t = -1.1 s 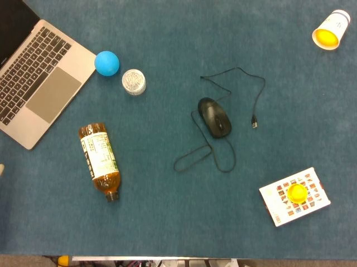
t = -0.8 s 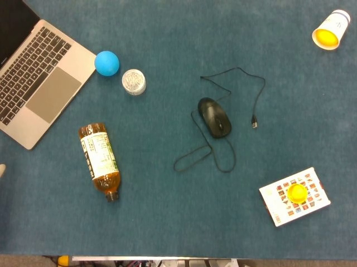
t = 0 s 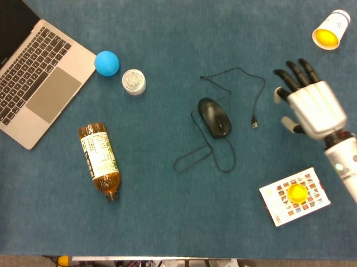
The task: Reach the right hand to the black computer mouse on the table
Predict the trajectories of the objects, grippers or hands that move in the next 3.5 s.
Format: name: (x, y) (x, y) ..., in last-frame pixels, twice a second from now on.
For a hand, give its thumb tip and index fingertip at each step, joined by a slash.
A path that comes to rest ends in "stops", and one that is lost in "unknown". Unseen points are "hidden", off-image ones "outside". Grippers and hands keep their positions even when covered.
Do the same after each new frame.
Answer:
USB plug of black mouse cable: (254, 122) (254, 122) (254, 122) (253, 121) (249, 119) (250, 118) (244, 111) (233, 104)
right robot hand: (283, 119)/(277, 101) (258, 124)/(250, 111) (257, 125)/(250, 114) (255, 124)/(250, 115) (248, 122)/(246, 117) (247, 121)/(248, 117) (241, 114)/(244, 110) (231, 109)/(234, 104)

